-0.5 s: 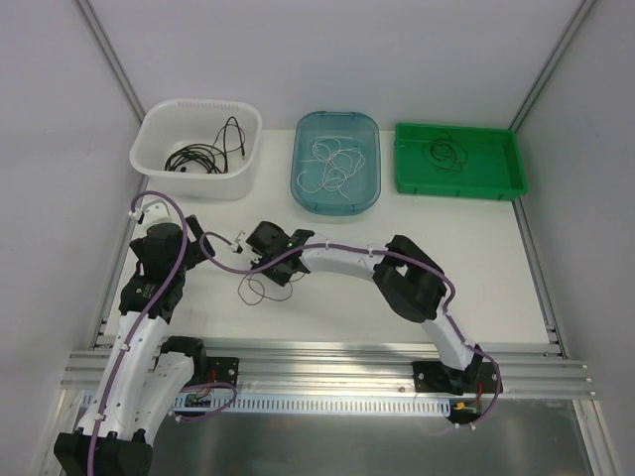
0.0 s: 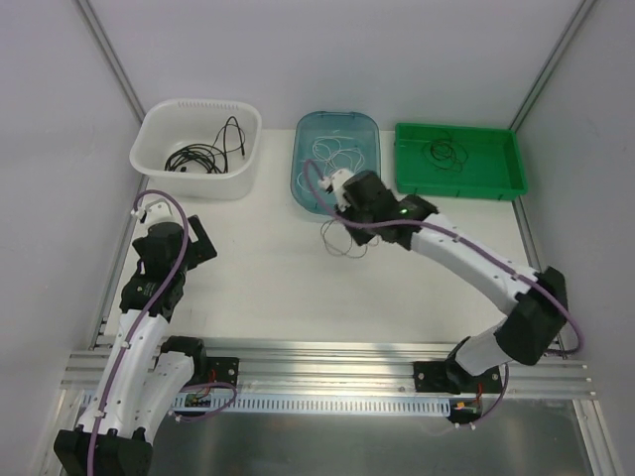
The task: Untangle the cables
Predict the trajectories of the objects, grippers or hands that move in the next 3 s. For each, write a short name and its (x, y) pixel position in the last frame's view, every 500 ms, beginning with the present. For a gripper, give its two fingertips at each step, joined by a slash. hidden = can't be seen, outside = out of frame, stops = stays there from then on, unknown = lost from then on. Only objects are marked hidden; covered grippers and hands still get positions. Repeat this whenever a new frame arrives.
thin dark brown cable: (348, 239) (413, 191) (452, 162) stops
robot's left gripper: (170, 255)/(205, 240) (175, 256)/(210, 242) (183, 260)/(218, 249) (184, 253)/(219, 243) (160, 255)/(198, 248) (147, 288)/(185, 282) (142, 300)/(181, 293)
robot's right gripper: (353, 231)/(353, 231) (457, 148)/(457, 148) (453, 145)/(473, 150) (472, 141)/(507, 152) (498, 230)/(544, 243) (494, 311)/(538, 319) (488, 315)/(532, 325)

